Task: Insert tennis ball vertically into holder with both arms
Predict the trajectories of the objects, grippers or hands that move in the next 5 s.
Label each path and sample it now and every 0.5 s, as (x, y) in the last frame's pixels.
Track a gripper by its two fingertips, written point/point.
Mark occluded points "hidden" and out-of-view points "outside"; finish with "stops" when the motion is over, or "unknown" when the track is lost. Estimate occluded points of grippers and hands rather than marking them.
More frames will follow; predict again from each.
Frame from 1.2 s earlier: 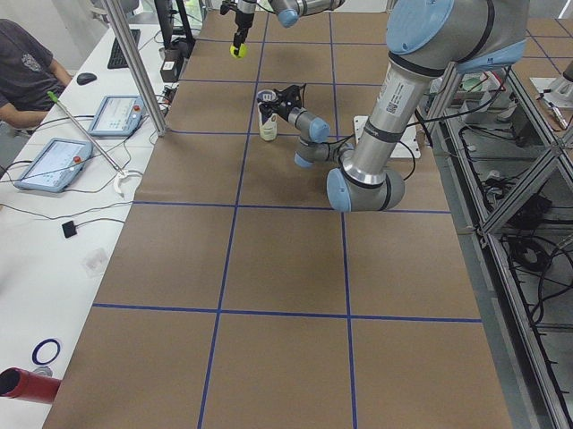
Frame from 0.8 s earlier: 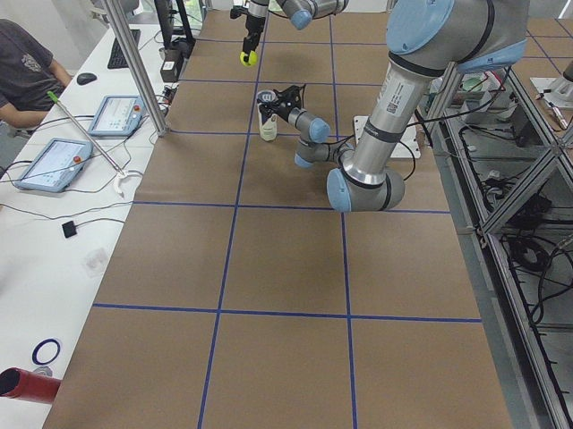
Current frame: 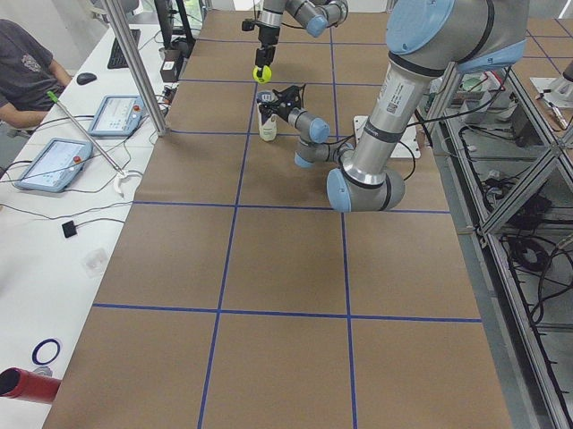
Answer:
yellow tennis ball: (262, 74) (264, 82) (265, 90) (266, 98) (267, 112) (267, 126) (268, 132) stops
robot's left gripper: (258, 100)/(272, 91) (258, 100)/(273, 92) (258, 100)/(273, 92) (258, 100)/(273, 92) (257, 99)/(272, 90) (254, 98)/(271, 88) (254, 115)/(270, 102) (217, 143)/(231, 128) (186, 176)/(198, 160) (189, 219)/(200, 201) (199, 245)/(208, 222)
robot's right gripper: (261, 80)/(266, 77) (262, 89)/(267, 86) (263, 92)/(268, 88) (262, 92)/(269, 87) (262, 91)/(269, 86) (261, 88)/(268, 83) (257, 77)/(263, 72) (252, 68)/(256, 61) (251, 60)/(254, 52) (255, 44)/(256, 35) (266, 27)/(265, 18)

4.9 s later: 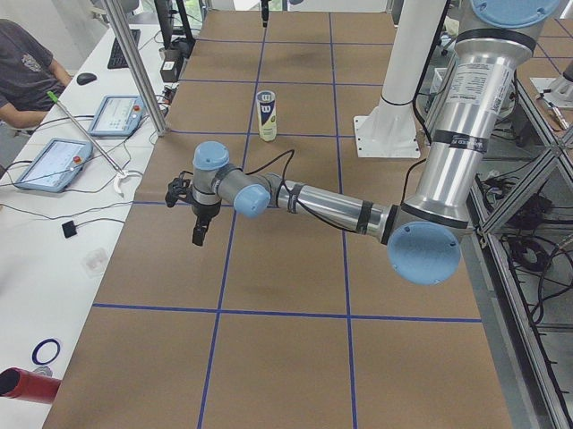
robot's left gripper: (197, 241)/(206, 219) (214, 266)/(218, 239) (220, 292)/(220, 262) (224, 301)/(225, 270) (229, 307)/(232, 275) (233, 309)/(237, 278) (232, 308)/(236, 277) (228, 304)/(233, 273) (222, 299)/(229, 268) stops
robot's right gripper: (265, 28)/(264, 20) (268, 21)/(267, 13) (268, 20)/(267, 12) (266, 20)/(266, 12) (266, 20)/(267, 12) (268, 21)/(268, 13) (268, 21)/(268, 13) (268, 21)/(268, 13) (268, 20)/(267, 13) stops

